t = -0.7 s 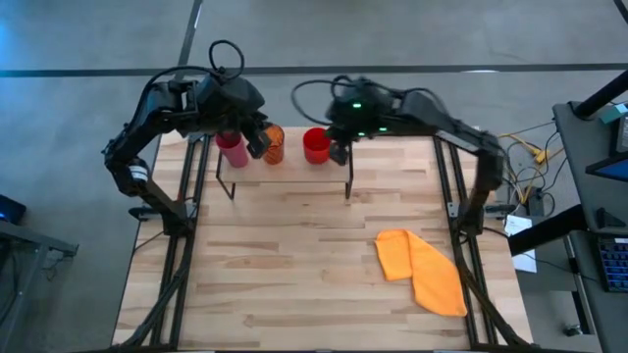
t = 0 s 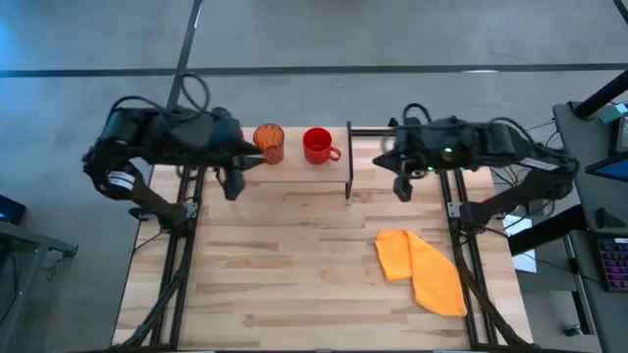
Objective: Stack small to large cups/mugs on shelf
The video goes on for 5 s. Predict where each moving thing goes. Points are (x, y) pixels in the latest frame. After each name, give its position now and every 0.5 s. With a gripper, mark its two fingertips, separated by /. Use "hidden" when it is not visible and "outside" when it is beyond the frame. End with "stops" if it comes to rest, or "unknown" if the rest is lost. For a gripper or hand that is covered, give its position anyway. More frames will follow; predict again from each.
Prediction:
robot's left gripper: (266, 151)/(268, 157) (236, 157)/(239, 163) (229, 167)/(232, 171) (230, 190)/(230, 195) (227, 198)/(225, 203) (236, 206)/(235, 211) (239, 209)/(238, 214) stops
robot's right gripper: (373, 162)/(373, 162) (386, 180)/(386, 180) (391, 187)/(391, 187) (394, 193)/(394, 193) (410, 201)/(410, 201) (414, 203)/(414, 203) (411, 204)/(411, 204) (403, 210)/(403, 210) (406, 221)/(406, 221) stops

